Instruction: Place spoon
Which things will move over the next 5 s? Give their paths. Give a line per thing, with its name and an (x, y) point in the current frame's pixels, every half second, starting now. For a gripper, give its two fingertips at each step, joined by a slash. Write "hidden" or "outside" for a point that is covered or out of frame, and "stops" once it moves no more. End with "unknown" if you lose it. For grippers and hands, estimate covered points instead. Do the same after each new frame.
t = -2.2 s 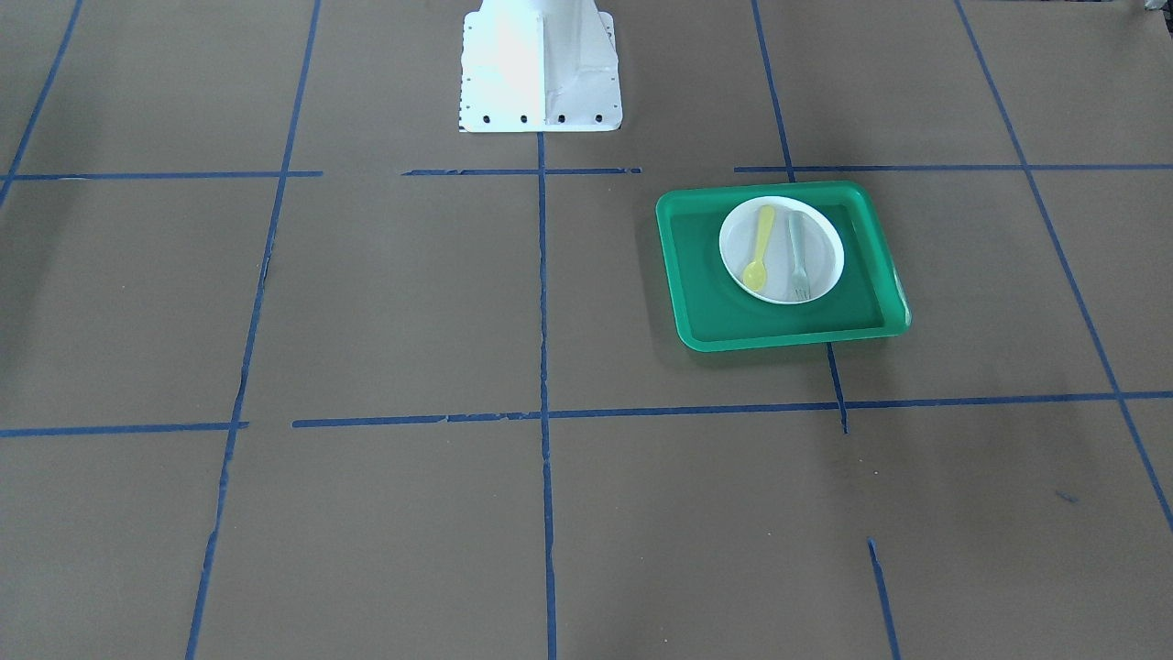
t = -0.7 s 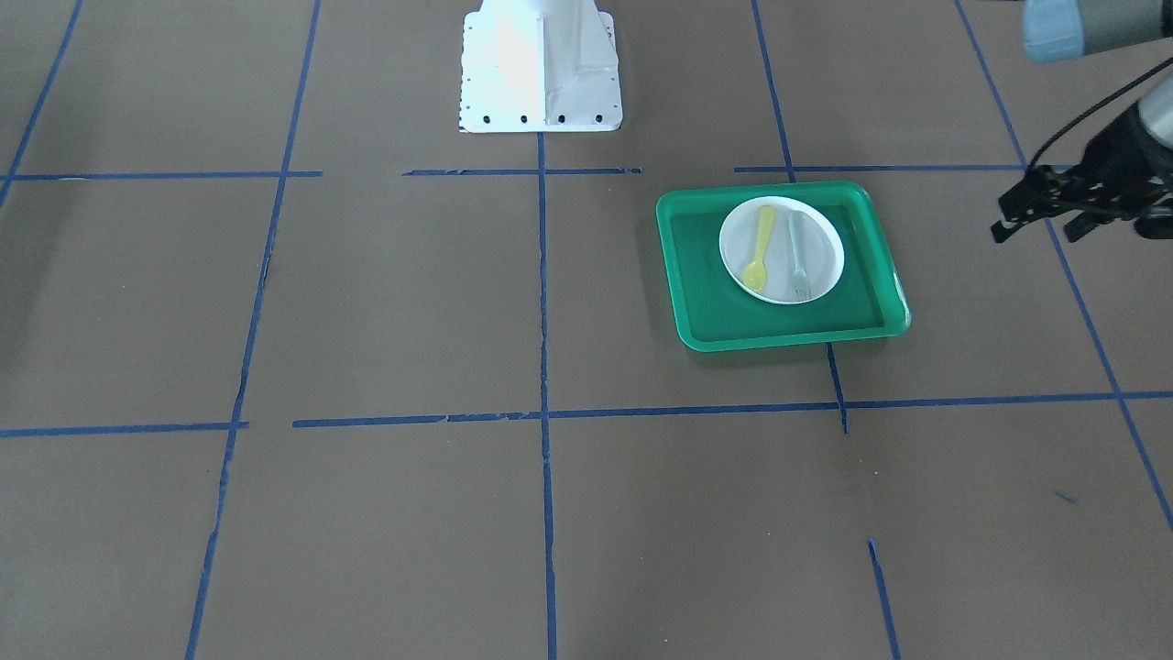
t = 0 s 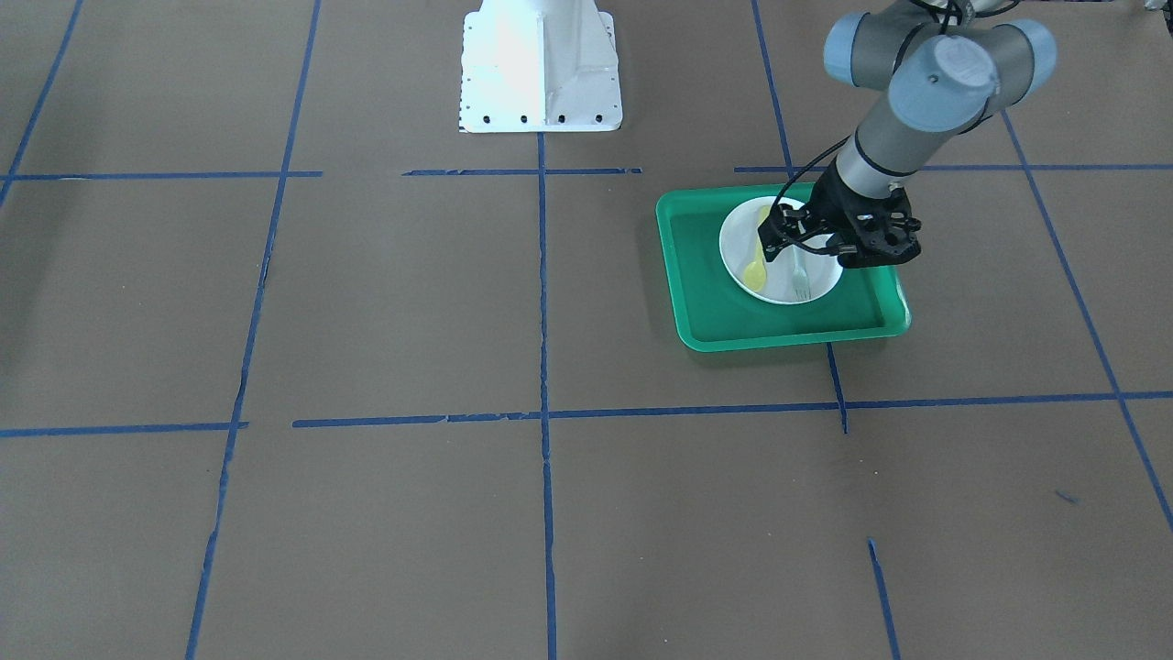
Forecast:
robot's left gripper: (828, 253)/(770, 258) (780, 253)/(731, 256) (789, 250)/(742, 251) (788, 248)/(746, 248) (783, 245)/(741, 245) (780, 245)/(739, 245) (775, 245)/(740, 245) (768, 245)/(747, 245) stops

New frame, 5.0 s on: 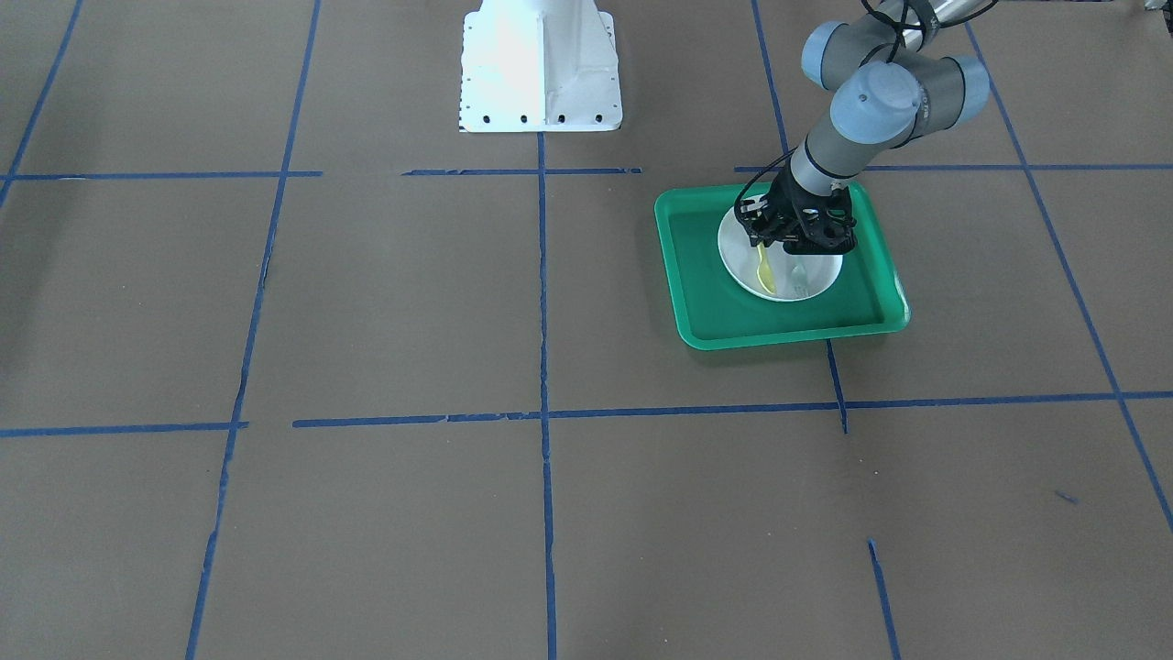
yellow plastic spoon: (761, 253) (761, 246) (761, 240) (750, 241) (729, 249) (708, 258) stops
robot's left gripper: (763, 245)/(752, 245) (761, 242)/(756, 242) (762, 229)/(757, 229) (742, 231)/(737, 231) (712, 245)/(706, 245) (702, 247)/(697, 248) (716, 244)/(683, 247) (736, 229)/(679, 231) (814, 214)/(747, 214) (1049, 211)/(959, 206) outside

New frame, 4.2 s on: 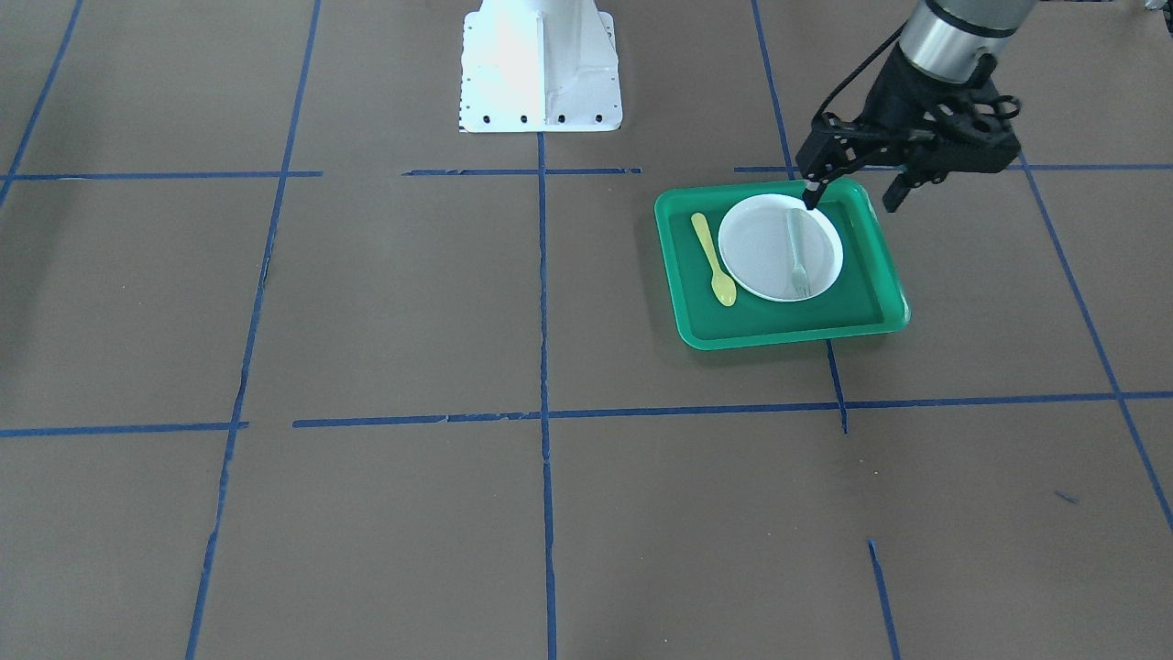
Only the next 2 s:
robot's left gripper: (880, 210)/(807, 208) (1146, 213)/(1050, 204) outside outside outside

